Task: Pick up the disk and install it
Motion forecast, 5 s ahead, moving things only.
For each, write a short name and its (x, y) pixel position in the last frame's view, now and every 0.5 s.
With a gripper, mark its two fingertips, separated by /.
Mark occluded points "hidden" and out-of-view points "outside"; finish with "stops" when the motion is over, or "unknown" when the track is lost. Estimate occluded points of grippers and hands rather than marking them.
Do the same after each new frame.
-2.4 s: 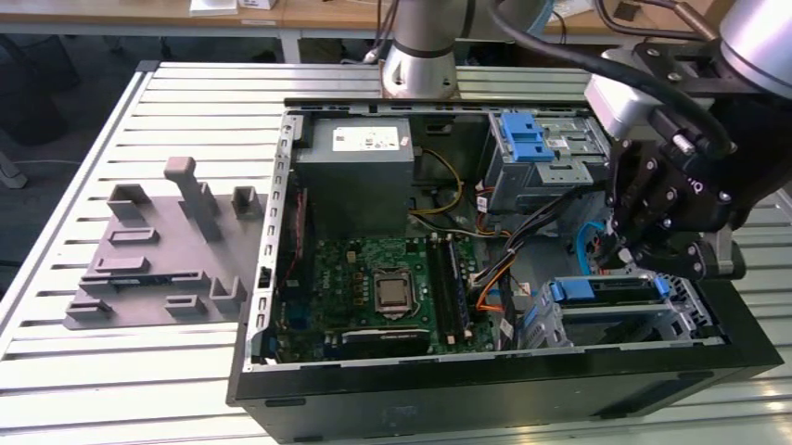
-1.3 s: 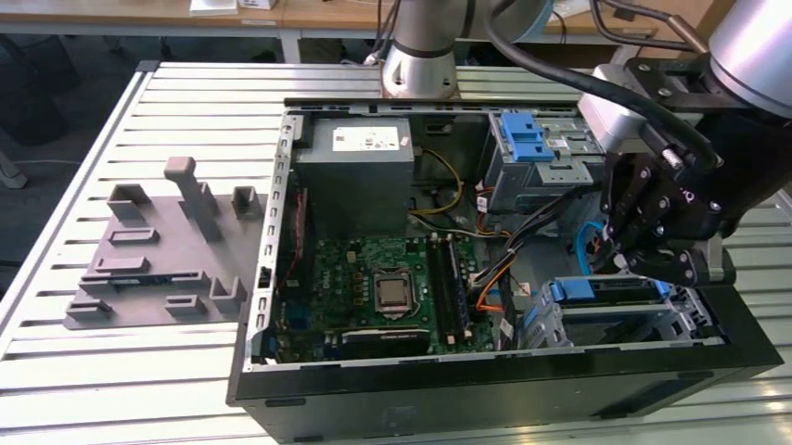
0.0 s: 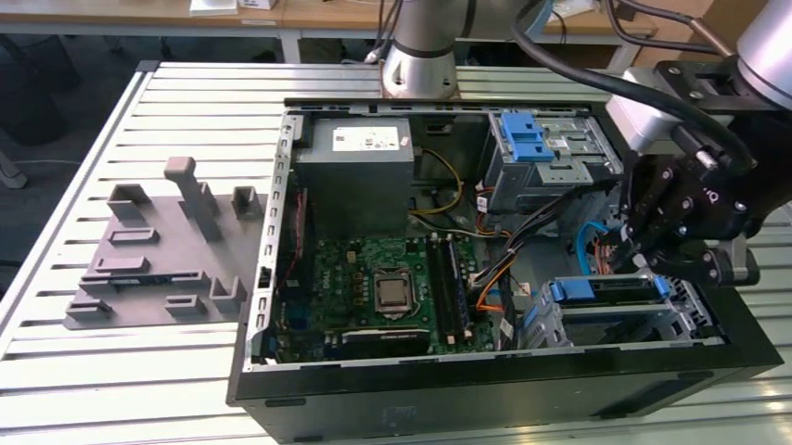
gripper: (623, 266)/(623, 267) (635, 264)/(635, 264) (641, 257)/(641, 258) (645, 251)/(645, 252) (643, 239)/(643, 240) (641, 231)/(642, 231) (640, 229)/(641, 229) (635, 217)/(638, 224) stops

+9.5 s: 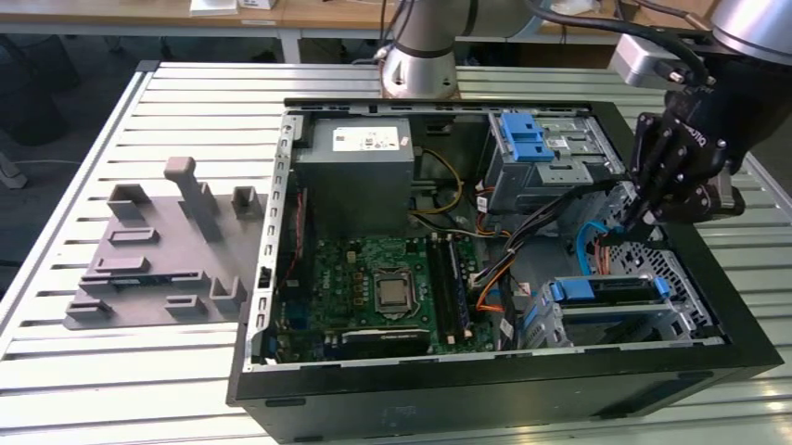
gripper: (635, 227)/(637, 231) (636, 224)/(641, 233) (634, 220)/(639, 229) (633, 219)/(639, 229) (631, 222)/(639, 236) (635, 229)/(640, 236) (636, 231)/(640, 236) (639, 235)/(643, 239) (641, 240)/(644, 245) (640, 244)/(643, 249) (642, 251)/(645, 256)

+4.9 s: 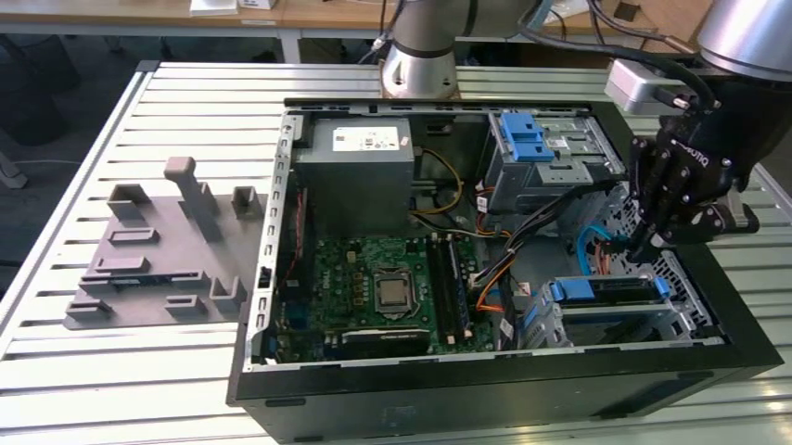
gripper: (641, 249)/(645, 254) (644, 257)/(648, 262) (647, 264)/(651, 269) (641, 264)/(645, 269) (637, 263)/(640, 269) (635, 265)/(639, 271) (633, 266)/(636, 272) stops

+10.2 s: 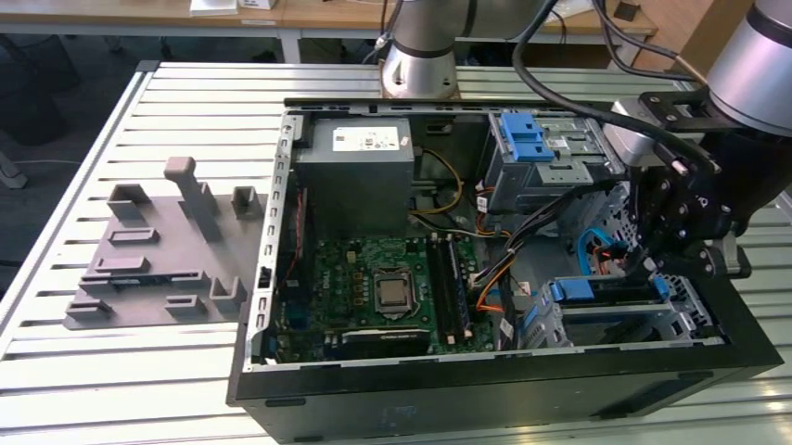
gripper: (638, 272)/(638, 273) (638, 271)/(639, 271) (639, 270)/(640, 270) (638, 270)/(638, 270) (634, 270)/(634, 270) (636, 265)/(636, 266) (634, 263)/(635, 263) (630, 260)/(631, 260) (632, 255)/(632, 256) stops

